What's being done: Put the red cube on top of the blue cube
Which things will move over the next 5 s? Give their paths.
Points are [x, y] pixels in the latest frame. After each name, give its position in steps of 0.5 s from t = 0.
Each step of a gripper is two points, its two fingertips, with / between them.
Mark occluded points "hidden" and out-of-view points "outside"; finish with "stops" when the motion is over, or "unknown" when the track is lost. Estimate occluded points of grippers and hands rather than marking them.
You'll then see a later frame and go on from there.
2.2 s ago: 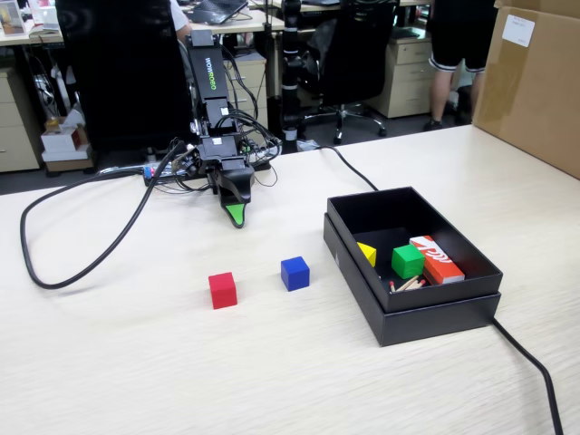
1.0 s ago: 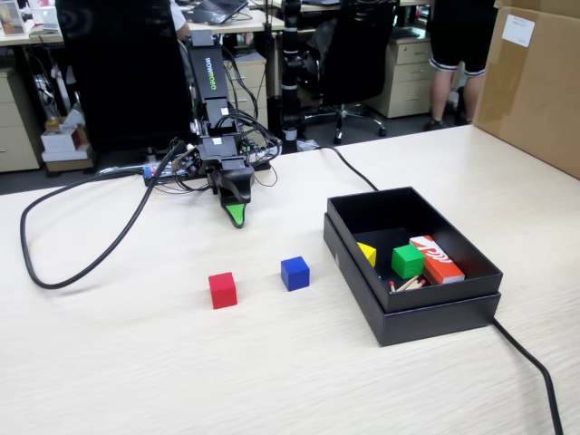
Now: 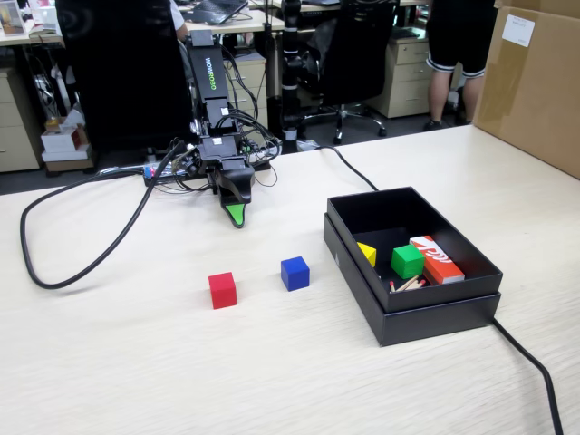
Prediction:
red cube: [223, 290] [223, 290] [223, 290] [223, 290] [223, 290] [223, 290] [223, 290] [223, 290] [221, 284] [217, 267] [253, 224]
black robot gripper: [239, 227]/[246, 201] [227, 234]/[232, 218] [216, 241]/[217, 235] [204, 248]/[202, 252] [218, 279]/[219, 297] [224, 283]/[226, 301] [224, 284]/[226, 305] [223, 285]/[226, 309] [220, 285]/[219, 302] [216, 271]/[214, 285] [251, 231]/[252, 241]

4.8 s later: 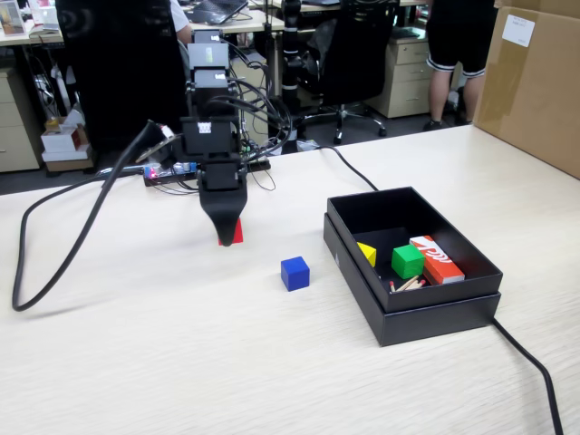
red cube: [229, 228] [289, 218] [300, 238] [298, 242] [295, 246] [293, 250] [294, 253] stops
black robot gripper: [227, 235]/[227, 246] [286, 225]/[290, 235] [296, 244]/[301, 256] [294, 247]/[298, 259] [292, 250]/[296, 262] [290, 254]/[294, 266] [290, 255]/[294, 267] [291, 256]/[295, 268] [291, 256]/[298, 266] [283, 216]/[294, 208] [254, 203]/[265, 192]

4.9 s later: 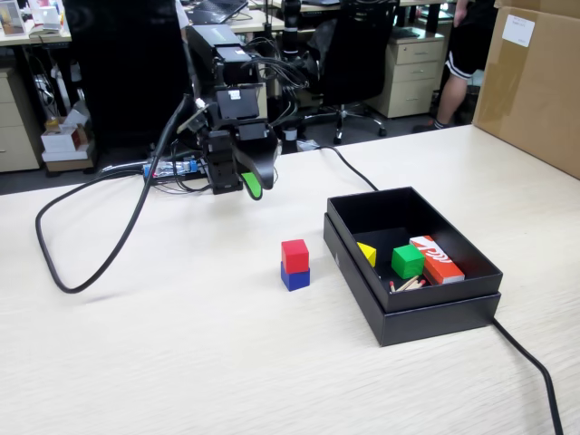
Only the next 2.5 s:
black robot gripper: [257, 199]/[268, 188] [240, 217]/[250, 206] [244, 227]/[250, 202] [248, 226]/[256, 199] stops

